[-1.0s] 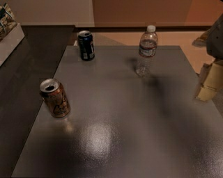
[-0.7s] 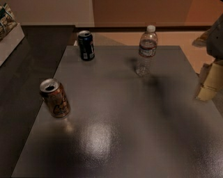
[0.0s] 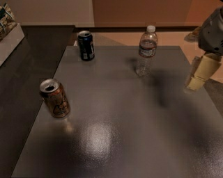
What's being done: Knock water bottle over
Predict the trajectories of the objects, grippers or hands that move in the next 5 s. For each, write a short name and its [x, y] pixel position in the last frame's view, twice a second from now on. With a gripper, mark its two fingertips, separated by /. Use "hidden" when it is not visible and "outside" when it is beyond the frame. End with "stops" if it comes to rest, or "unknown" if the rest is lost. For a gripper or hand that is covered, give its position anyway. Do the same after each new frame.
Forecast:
clear plastic water bottle: [147, 52] [147, 52] [147, 52] [147, 52] [146, 52] [146, 51] [146, 49] [149, 49] [154, 51] [159, 57] [161, 65]
robot gripper: [188, 91]/[186, 39] [175, 79]/[179, 32] [163, 67]/[171, 27] [154, 62]/[163, 29] [149, 60]/[157, 33] [146, 59]/[152, 38] [146, 57]/[150, 41] [149, 56]/[151, 42] [156, 58]/[156, 44] [162, 65]/[160, 51] [166, 74]/[162, 60]

